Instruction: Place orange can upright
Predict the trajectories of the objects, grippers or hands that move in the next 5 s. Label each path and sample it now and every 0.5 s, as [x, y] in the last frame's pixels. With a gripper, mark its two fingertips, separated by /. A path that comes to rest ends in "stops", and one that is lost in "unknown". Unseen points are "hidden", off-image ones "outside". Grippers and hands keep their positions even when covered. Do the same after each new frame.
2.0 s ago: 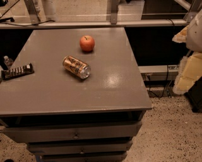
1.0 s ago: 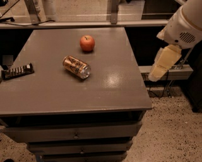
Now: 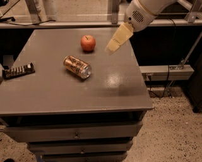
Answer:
orange can: [77, 67] [77, 67] [77, 67] [77, 67] [77, 67] [77, 67] [77, 67] [77, 67] [77, 66] [78, 65] [78, 60]
robot gripper: [108, 52]/[125, 22] [87, 49]/[107, 24] [69, 52]/[95, 37] [58, 59]/[86, 43] [55, 67]/[82, 48] [55, 72]/[82, 52] [58, 75]/[84, 53] [64, 75]/[84, 56] [67, 73]/[83, 56] [70, 71]/[83, 56] [71, 66]/[83, 52]

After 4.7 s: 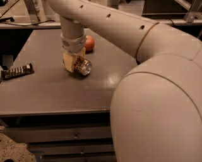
orange can: [78, 64] [78, 58] [80, 51] [82, 44] [81, 38] [77, 35] [74, 33] [68, 30] [56, 28] [47, 30] [46, 32]
robot gripper: [71, 71]/[82, 56] [71, 64]/[84, 50] [72, 56]/[86, 44] [73, 48]/[86, 37] [71, 40]/[84, 31] [67, 36]/[80, 28] [63, 33]/[76, 25] [57, 30]/[70, 23] [45, 27]/[58, 22] [36, 28]/[50, 24] [35, 30]/[49, 25]

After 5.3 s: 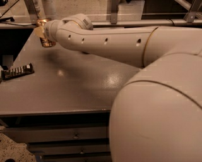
orange can: [46, 33] [47, 31] [48, 29] [50, 27] [54, 29] [59, 33] [65, 37] [68, 40] [70, 43] [73, 46] [74, 51]
robot gripper: [35, 31]/[50, 26] [36, 29]/[52, 24] [37, 28]/[52, 22] [40, 27]/[55, 20] [43, 29]/[59, 20] [49, 33]/[65, 25] [54, 36]/[71, 29] [57, 39]/[74, 32] [60, 42]/[77, 35] [62, 45]/[80, 39] [64, 50]/[81, 43]

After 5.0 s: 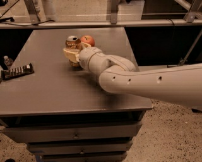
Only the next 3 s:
orange can: [74, 51] [74, 53] [75, 53] [77, 54] [77, 55] stops
robot gripper: [64, 50]/[81, 43] [64, 52]/[81, 44] [65, 52]/[83, 45] [64, 54]/[87, 44] [59, 61]/[95, 43] [65, 56]/[103, 37] [71, 49]/[110, 28]

